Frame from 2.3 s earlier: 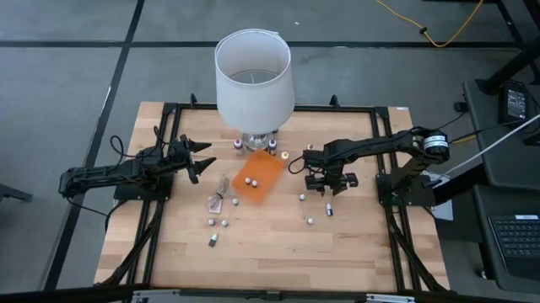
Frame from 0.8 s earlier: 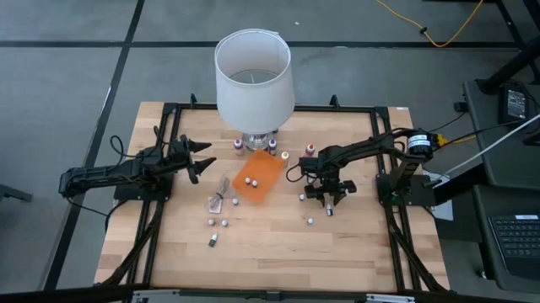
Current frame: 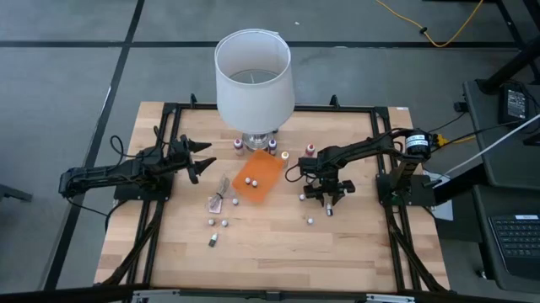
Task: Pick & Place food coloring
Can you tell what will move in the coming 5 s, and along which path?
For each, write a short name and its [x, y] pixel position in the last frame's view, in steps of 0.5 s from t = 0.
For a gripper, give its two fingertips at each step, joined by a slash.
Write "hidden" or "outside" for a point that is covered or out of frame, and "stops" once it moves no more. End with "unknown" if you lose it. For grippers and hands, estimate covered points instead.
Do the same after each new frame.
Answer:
small blue food coloring bottle: [329, 210] [330, 209] [330, 204] [328, 198] hidden hidden hidden hidden hidden hidden hidden
robot's right gripper: [323, 207]/[332, 206] [326, 208]/[330, 208] [329, 202]/[332, 202] [318, 192]/[320, 190] [290, 182]/[291, 179] [263, 183]/[265, 180] [256, 186]/[257, 183] [259, 186]/[260, 183] [260, 186]/[261, 183] [259, 185]/[260, 183] [255, 188]/[256, 186]

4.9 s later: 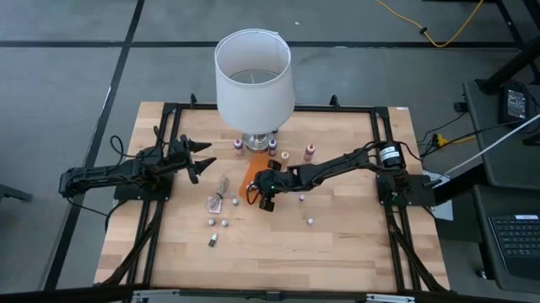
robot's right gripper: [256, 188]/[257, 186] [255, 191]/[256, 187] [255, 191]/[256, 185] [264, 182]/[267, 175] [290, 175]/[301, 169] [304, 181]/[316, 177] [304, 184]/[316, 180] [307, 183]/[312, 181] [305, 181]/[308, 179] [295, 180]/[297, 177] [269, 189]/[270, 186]

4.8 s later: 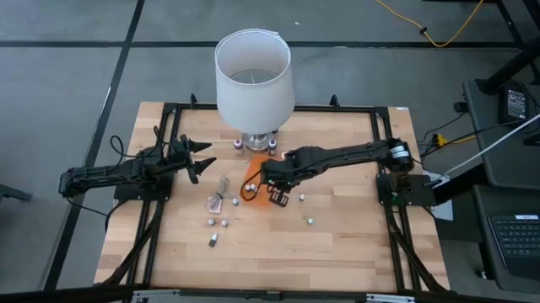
robot's right gripper: [280, 185]/[281, 182] [267, 193]/[268, 190] [262, 194]/[263, 191] [262, 193]/[263, 190] [263, 195]/[265, 187] [260, 191]/[263, 183] [275, 188]/[278, 180] [292, 193]/[293, 184] [298, 195]/[297, 186] [306, 202]/[304, 193] [301, 203]/[299, 194]

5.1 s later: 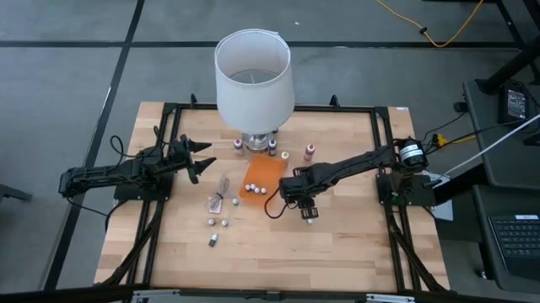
robot's right gripper: [300, 203]/[299, 194] [304, 203]/[302, 195] [303, 202]/[302, 196] [303, 200]/[303, 196] [294, 196]/[294, 192] [278, 194]/[278, 189] [271, 194]/[271, 190] [272, 194]/[272, 190] [274, 195]/[275, 190] [277, 194]/[278, 184] [274, 189]/[280, 180]

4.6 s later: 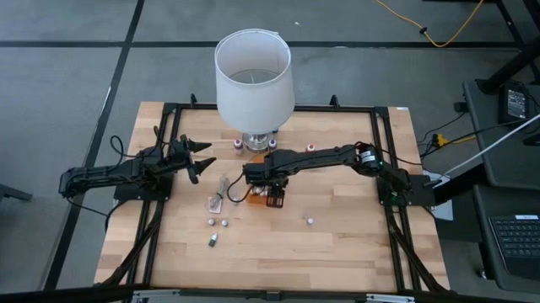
robot's right gripper: [276, 192]/[278, 182] [274, 190]/[280, 181] [286, 214]/[296, 201] [301, 224]/[312, 214] [303, 226]/[314, 216] [306, 225]/[312, 219] [309, 223]/[311, 220] [298, 208]/[300, 205] [275, 200]/[276, 197] stops

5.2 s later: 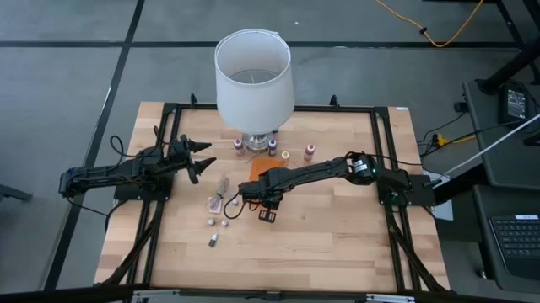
robot's right gripper: [271, 203]/[273, 199] [272, 204]/[275, 196] [273, 194]/[276, 186] [274, 176]/[279, 165] [300, 153]/[310, 142] [306, 144]/[316, 137] [305, 153]/[315, 145] [306, 153]/[312, 149] [309, 156]/[313, 152] [296, 170]/[299, 164] [276, 175]/[278, 169]

